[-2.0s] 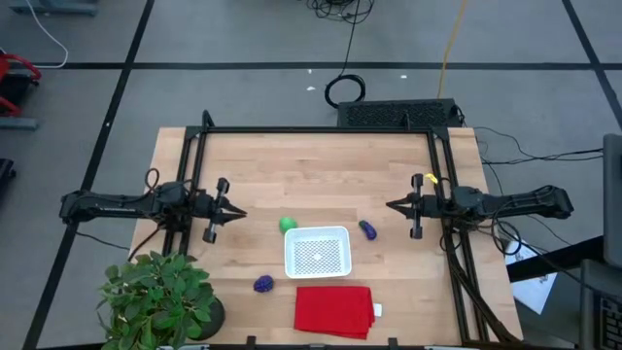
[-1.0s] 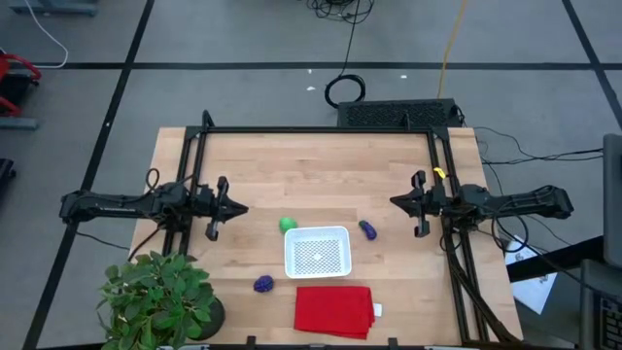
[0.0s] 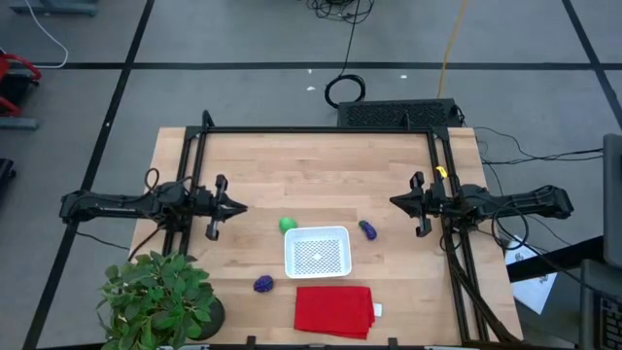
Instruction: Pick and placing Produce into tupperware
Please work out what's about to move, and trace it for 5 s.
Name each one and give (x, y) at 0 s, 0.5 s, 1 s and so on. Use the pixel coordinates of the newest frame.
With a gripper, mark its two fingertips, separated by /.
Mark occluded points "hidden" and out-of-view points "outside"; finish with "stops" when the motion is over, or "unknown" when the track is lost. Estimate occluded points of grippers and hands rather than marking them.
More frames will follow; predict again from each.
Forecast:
robot's right gripper: (388, 202)/(388, 202) (388, 201)/(388, 201) (386, 198)/(386, 194) (378, 198)/(378, 194) (371, 192)/(371, 192) (373, 197)/(373, 197) (374, 204)/(374, 204) (373, 208)/(373, 208) (371, 211)/(374, 205) (369, 219)/(377, 204) (366, 225)/(375, 212)

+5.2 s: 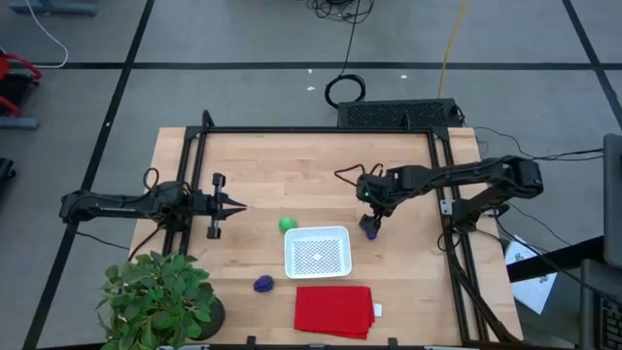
robot's right gripper: (363, 228)/(372, 215) (360, 238)/(369, 224) (362, 240)/(371, 226) (365, 237)/(371, 226) (366, 234)/(369, 228) (366, 230)/(369, 224) (361, 220)/(364, 213) (359, 211)/(362, 203) (349, 223)/(350, 215) (328, 228)/(329, 220) (325, 244)/(321, 236)

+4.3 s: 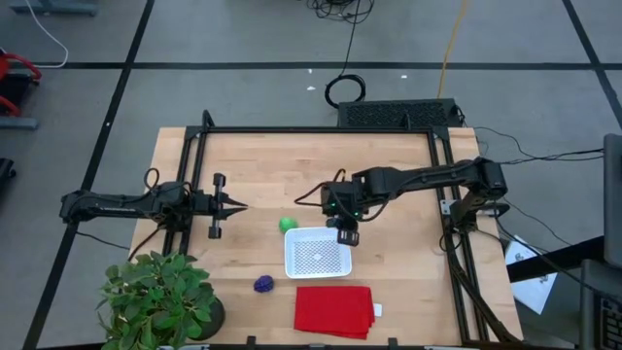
robot's right gripper: (338, 228)/(339, 220) (324, 235)/(323, 227) (326, 250)/(320, 243) (323, 256)/(317, 250) (320, 255)/(315, 249) (321, 255)/(316, 249) (323, 255)/(318, 248) (324, 256)/(319, 249) (323, 258)/(316, 247) (319, 249)/(314, 239) (316, 227)/(316, 227)

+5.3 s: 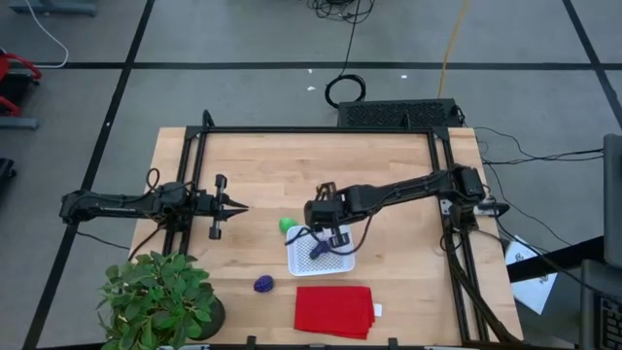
robot's right gripper: (323, 216)/(323, 216) (338, 217)/(338, 217) (343, 223)/(343, 223) (343, 224)/(343, 224) (344, 226)/(344, 226) (341, 223)/(341, 223) (329, 204)/(329, 204) (360, 199)/(360, 199) (369, 204)/(369, 204) (378, 198)/(378, 198) (381, 201)/(381, 201)

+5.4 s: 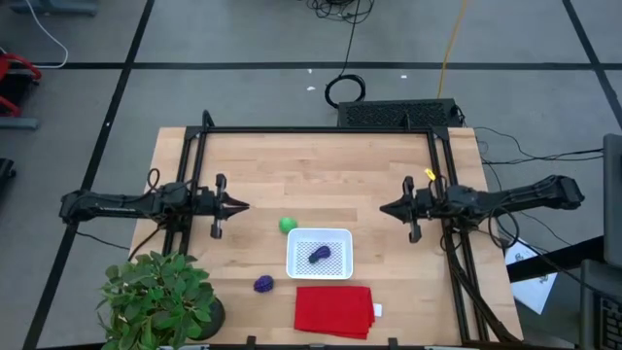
robot's left gripper: (249, 206)/(249, 208) (257, 200)/(257, 202) (274, 202)/(274, 205) (280, 212)/(280, 214) (282, 219)/(282, 221) (283, 218)/(282, 226) (284, 212)/(282, 237) (288, 214)/(285, 238) (291, 212)/(287, 235) (290, 216)/(288, 234) (290, 220)/(288, 231)

